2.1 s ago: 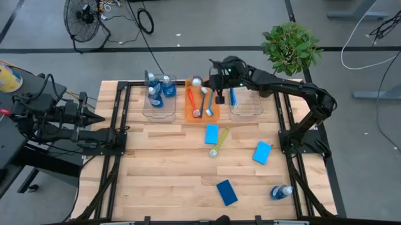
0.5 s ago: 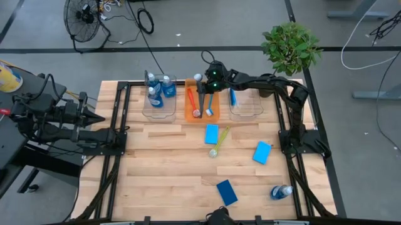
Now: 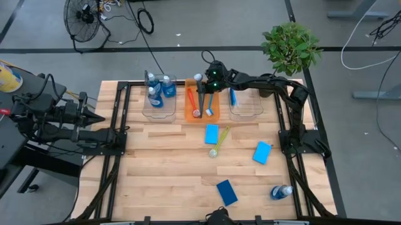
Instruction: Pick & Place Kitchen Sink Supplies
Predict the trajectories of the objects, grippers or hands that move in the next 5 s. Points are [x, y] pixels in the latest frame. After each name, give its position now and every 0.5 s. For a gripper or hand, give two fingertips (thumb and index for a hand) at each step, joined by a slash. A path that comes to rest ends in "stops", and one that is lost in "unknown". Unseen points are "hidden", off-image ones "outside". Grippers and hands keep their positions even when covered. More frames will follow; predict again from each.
gray dish brush: [200, 92] [200, 94] [198, 99] stops
robot's right gripper: [197, 91]/[197, 91] [197, 94]/[197, 94] [195, 95]/[198, 95] [194, 94]/[198, 94] [192, 97]/[196, 96] [190, 108]/[190, 103] [209, 122]/[208, 115] [220, 132]/[218, 125] [223, 141]/[219, 134] [223, 144]/[219, 138] [224, 144]/[219, 139]

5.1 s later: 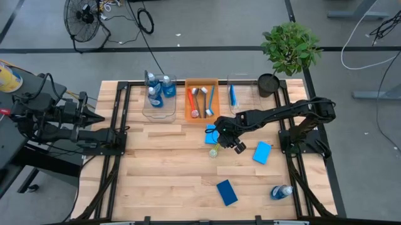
yellow-green dish brush: [219, 143] [219, 143] [219, 143] [219, 143] [219, 143] [219, 143] [219, 143] [218, 143] [217, 142] [215, 134] [210, 121]
robot's right gripper: [224, 144]/[220, 139] [224, 143]/[219, 138] [224, 142]/[219, 137] [223, 141]/[219, 136] [224, 141]/[220, 135] [223, 141]/[219, 135] [223, 143]/[219, 138] [221, 142]/[220, 140] [223, 143]/[222, 141] [217, 137]/[216, 136] [208, 116]/[207, 114]

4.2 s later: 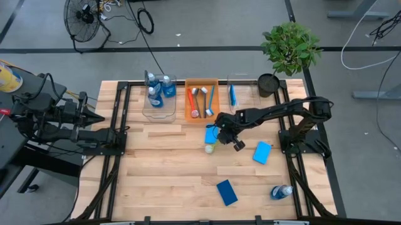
yellow-green dish brush: [217, 141] [213, 129] [208, 116] [203, 103] [201, 99] [200, 94] stops
human hand: outside outside outside [236, 224]/[237, 219] [229, 224]/[227, 218] [222, 224]/[217, 216] [222, 224]/[218, 216] outside outside [234, 224]/[231, 214] [238, 224]/[230, 205]
robot's right gripper: [222, 141]/[221, 140] [212, 130]/[211, 128] [209, 106]/[208, 105] [208, 98]/[207, 97] [204, 93]/[203, 92] [203, 92]/[202, 91] [203, 92]/[201, 88] [202, 95]/[201, 90] [205, 91]/[205, 86] [208, 92]/[208, 87] [212, 90]/[211, 85]

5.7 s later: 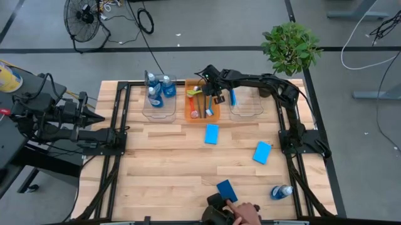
yellow-green dish brush: [200, 91] [200, 91] [201, 89] [201, 88] [198, 88] [197, 92] [197, 99] [197, 105] stops
human hand: [234, 224]/[227, 201] [234, 224]/[230, 204] [238, 224]/[233, 207] [240, 224]/[234, 208] outside outside outside outside outside outside outside
robot's right gripper: [211, 91]/[209, 86] [211, 90]/[211, 89] [212, 88]/[212, 88] [213, 86]/[213, 86] [203, 96]/[204, 96] [198, 96]/[198, 96] [199, 101]/[200, 101] [197, 102]/[203, 101] [198, 104]/[200, 96] [199, 121]/[198, 111] [201, 132]/[201, 122]

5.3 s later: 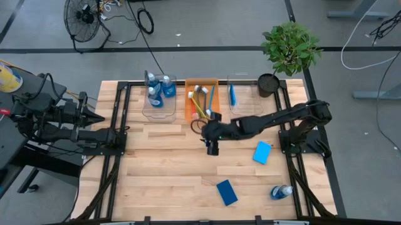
blue sponge: hidden hidden [212, 134] [211, 133] [211, 133] [207, 133] [199, 132] [199, 117] [214, 97] [230, 91] [238, 91]
robot's right gripper: [201, 139]/[202, 129] [208, 150]/[209, 140] [212, 146]/[213, 137] [209, 145]/[211, 136] [210, 142]/[210, 139] [209, 141]/[209, 141] [196, 146]/[196, 146] [193, 128]/[193, 128] [210, 101]/[210, 101] [232, 101]/[232, 101] [248, 96]/[248, 96]

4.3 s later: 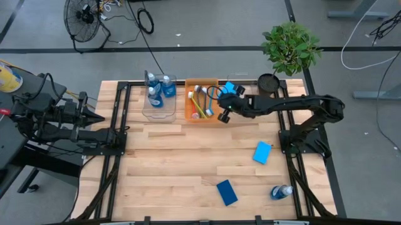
blue sponge: [227, 91] [235, 91] [243, 90] [247, 92] [244, 95] [241, 99] [238, 102] stops
robot's right gripper: [222, 100]/[222, 100] [246, 96]/[246, 96] [246, 97]/[246, 97] [245, 99]/[245, 98] [244, 101]/[245, 95] [242, 107]/[243, 98] [239, 111]/[240, 102] [230, 144]/[227, 135] [219, 158]/[216, 149] [220, 180]/[214, 172] [225, 186]/[220, 178]

